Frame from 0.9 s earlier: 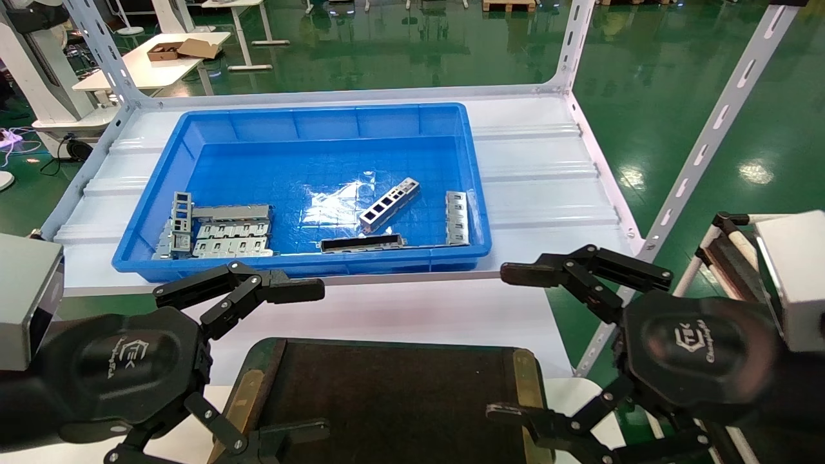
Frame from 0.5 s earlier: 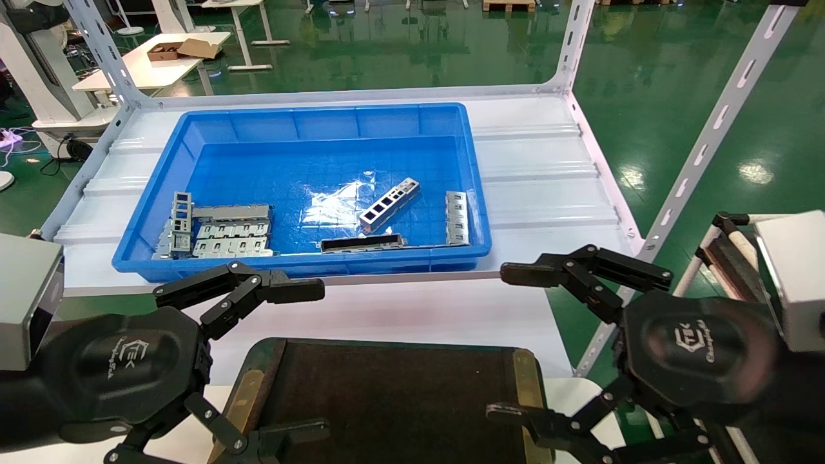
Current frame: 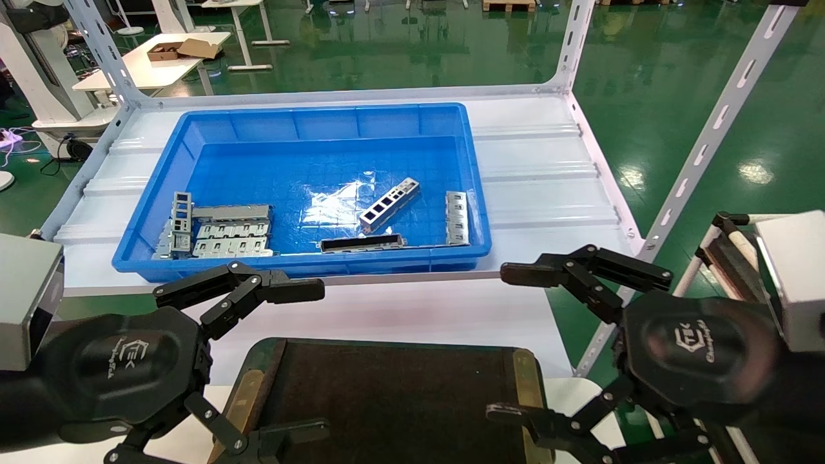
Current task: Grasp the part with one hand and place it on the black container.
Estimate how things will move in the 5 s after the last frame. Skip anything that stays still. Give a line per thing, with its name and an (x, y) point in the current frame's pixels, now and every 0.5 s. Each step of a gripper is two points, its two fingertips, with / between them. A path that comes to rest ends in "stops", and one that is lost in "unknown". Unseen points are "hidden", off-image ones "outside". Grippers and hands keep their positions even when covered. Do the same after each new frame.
perforated silver metal bracket: (389, 205) (389, 205) (389, 205) (389, 205) (389, 205) (385, 201) (396, 185) (443, 159) (458, 331) (449, 406) (405, 379)
robot's left gripper: (276, 414)/(283, 295) (308, 348)/(301, 255) (367, 226)/(340, 179) (401, 206)/(371, 173) (392, 204)/(361, 178) (378, 206)/(355, 189) (375, 185)/(365, 178) (420, 181)/(414, 173) (439, 325)/(435, 315) (433, 399)/(426, 394) (403, 384)/(395, 383)
robot's right gripper: (506, 392)/(513, 285) (506, 392)/(513, 285) (506, 392)/(513, 285) (506, 392)/(513, 285) (503, 387)/(510, 288) (493, 368)/(499, 300) (488, 344)/(490, 319) (487, 334)/(488, 328) stops

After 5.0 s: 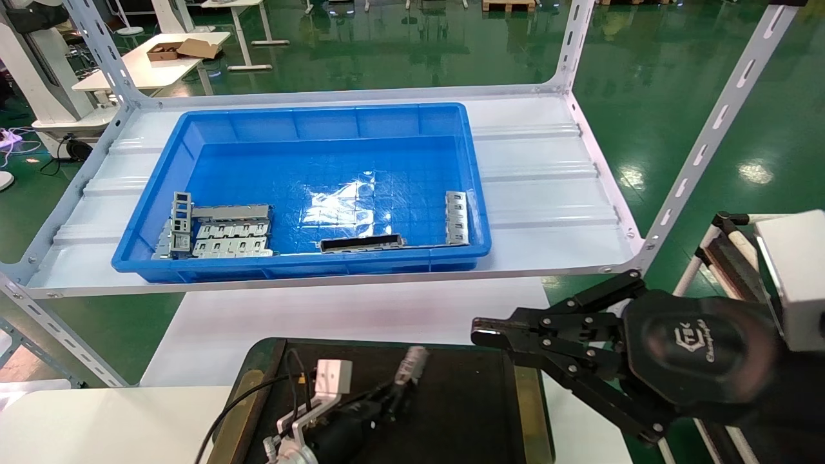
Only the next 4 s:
perforated silver metal bracket: (405, 379) (402, 382) (407, 386) (412, 390) stops
robot's left gripper: (403, 384)/(395, 383) (402, 390)/(394, 390) (407, 398)/(399, 397) (414, 385)/(398, 382) (423, 385)/(395, 367) (417, 400)/(389, 354) (397, 393)/(377, 325) (393, 382)/(378, 297) (393, 366)/(378, 271)
robot's right gripper: (487, 334)/(488, 328) (487, 334)/(488, 328) (487, 334)/(488, 328) (488, 343)/(490, 320) (493, 368)/(499, 300) (503, 387)/(510, 288) stops

